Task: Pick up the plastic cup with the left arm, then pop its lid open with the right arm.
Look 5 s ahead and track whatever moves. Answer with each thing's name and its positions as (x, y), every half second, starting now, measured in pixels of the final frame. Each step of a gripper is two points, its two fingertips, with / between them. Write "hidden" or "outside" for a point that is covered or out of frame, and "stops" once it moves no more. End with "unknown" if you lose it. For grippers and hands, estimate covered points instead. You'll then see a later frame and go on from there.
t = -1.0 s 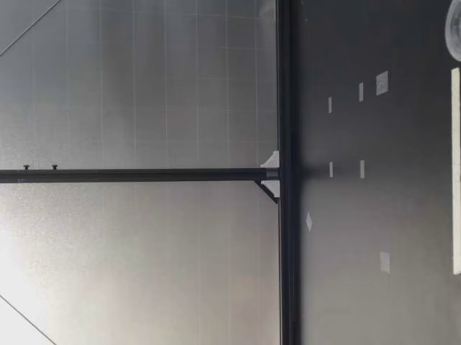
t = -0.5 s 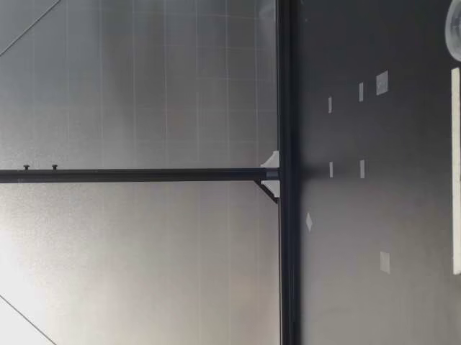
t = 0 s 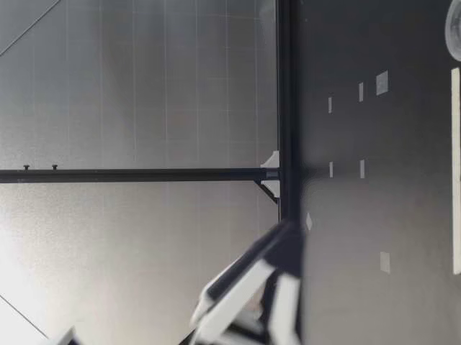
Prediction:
clear plastic cup: (460, 30) (460, 30) (460, 30) (460, 30) hidden hidden hidden hidden hidden hidden (187, 134)
clear round plastic lid: (457, 29) (457, 29) (457, 29) (457, 29) hidden hidden hidden hidden hidden hidden (226, 134)
right gripper: (285, 221)/(297, 224) (387, 149)/(418, 148) (437, 102)/(454, 94) (458, 67)/(460, 56) (460, 48)/(460, 37) (460, 37)/(460, 28) (460, 43)/(460, 35) (426, 61)/(426, 54) (340, 90)/(338, 85) (253, 119)/(251, 115) (206, 136)/(204, 133)

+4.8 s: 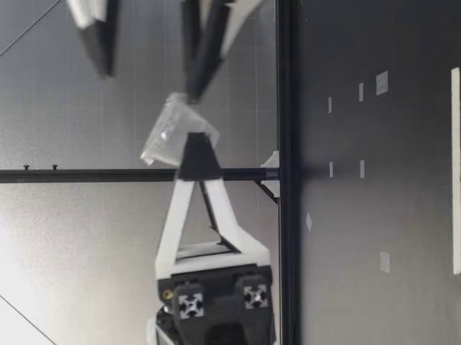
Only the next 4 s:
clear plastic cup: (182, 134) (194, 134) (193, 134) (183, 136) (179, 137) stops
clear round plastic lid: (161, 129) (322, 143) (400, 149) stops
right gripper: (201, 137)/(198, 134) (214, 135)/(213, 132) (215, 133)/(212, 131) (206, 134)/(199, 133) (202, 137)/(195, 134) stops
left gripper: (107, 75)/(192, 101) (45, 46)/(131, 80) (66, 29)/(113, 65) (148, 32)/(145, 64) (183, 41)/(173, 73) stops

